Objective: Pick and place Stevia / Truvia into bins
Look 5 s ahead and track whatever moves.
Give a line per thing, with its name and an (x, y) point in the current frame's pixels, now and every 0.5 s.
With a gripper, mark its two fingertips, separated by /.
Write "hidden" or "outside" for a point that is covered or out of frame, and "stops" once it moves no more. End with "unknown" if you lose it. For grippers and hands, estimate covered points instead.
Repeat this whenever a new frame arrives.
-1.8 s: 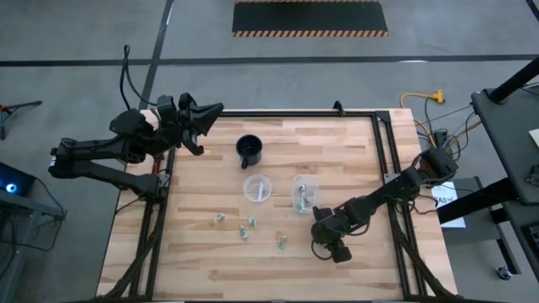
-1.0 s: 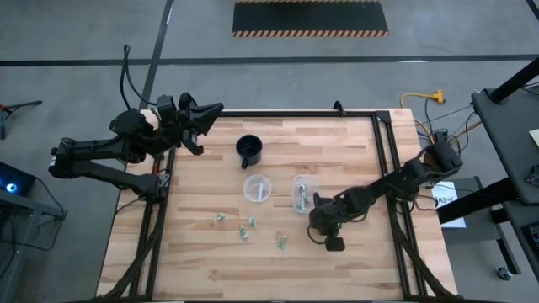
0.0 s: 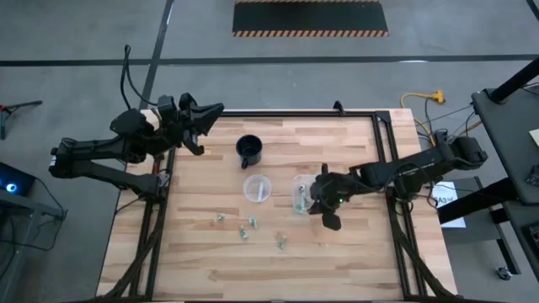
green and white sweetener packet: (307, 211) (302, 197) (308, 198) hidden hidden hidden (311, 199) stops
robot's left gripper: (223, 105)/(223, 105) (222, 105)/(222, 105) (222, 105)/(222, 105) (223, 105)/(223, 105) (230, 123)/(230, 123) (233, 142)/(233, 142) (249, 153)/(249, 153) (249, 154)/(249, 154) (248, 157)/(248, 157) (252, 167)/(252, 167) (266, 183)/(266, 184)
robot's right gripper: (309, 213)/(309, 213) (302, 197)/(302, 197) (301, 195)/(302, 190) (299, 195)/(300, 188) (293, 192)/(293, 187) (292, 191)/(292, 186) (293, 191)/(293, 186) (316, 169)/(316, 163) (345, 163)/(343, 158) (360, 161)/(358, 157) (346, 171)/(345, 167)

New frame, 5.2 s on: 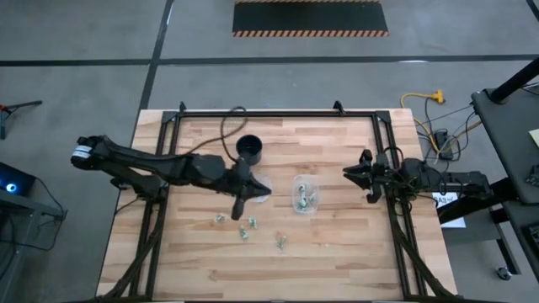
robot's left gripper: (270, 192)/(270, 192) (260, 203)/(260, 204) (229, 200)/(229, 200) (219, 207)/(219, 209) (214, 206)/(215, 217) (217, 210)/(218, 221) (221, 216)/(221, 226) (220, 216)/(221, 226) (218, 220)/(218, 220) (227, 215)/(227, 215) (241, 203)/(241, 203)

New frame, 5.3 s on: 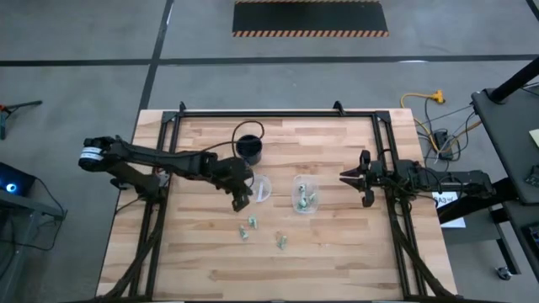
green and white sweetener packet: (253, 194) (260, 183) (261, 186) stops
robot's left gripper: (252, 192)/(252, 192) (259, 180)/(259, 180) (258, 178)/(261, 184) (257, 192)/(258, 199) (249, 212)/(249, 219) (243, 217)/(243, 225) (241, 216)/(242, 225) (243, 227)/(245, 236) (245, 230)/(247, 238) (243, 235)/(243, 235) (240, 218)/(240, 218)

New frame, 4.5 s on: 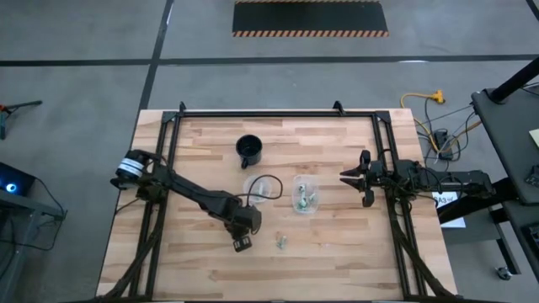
robot's left gripper: (243, 235)/(243, 235) (240, 218)/(240, 218) (258, 186)/(258, 186) (261, 177)/(261, 177) (260, 174)/(262, 176) (260, 180)/(263, 185) (252, 191)/(256, 195) (250, 199)/(255, 201) (256, 211)/(262, 214) (249, 215)/(255, 218) (248, 217)/(254, 220)

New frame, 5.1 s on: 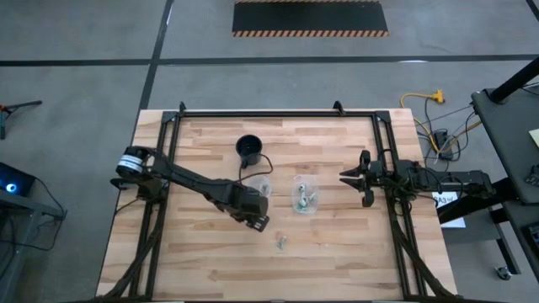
robot's left gripper: (248, 219)/(254, 222) (249, 225)/(254, 229) (253, 225)/(259, 228) (261, 219)/(267, 222) (258, 212)/(264, 215) (249, 212)/(254, 216) (248, 212)/(252, 217) (249, 217)/(253, 222) (250, 221)/(250, 221) (262, 211)/(262, 211) (255, 197)/(255, 197)

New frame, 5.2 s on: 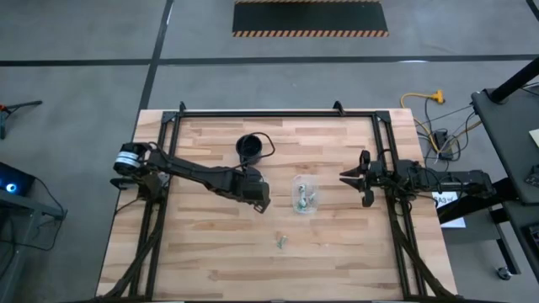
robot's left gripper: (253, 193)/(253, 193) (252, 189)/(254, 191) (270, 204)/(276, 210) (283, 221)/(281, 230) (277, 224)/(274, 234) (281, 230)/(278, 240) (283, 231)/(281, 241) (285, 230)/(283, 240) (286, 229)/(284, 239) (286, 230)/(283, 239) (284, 234)/(282, 243)

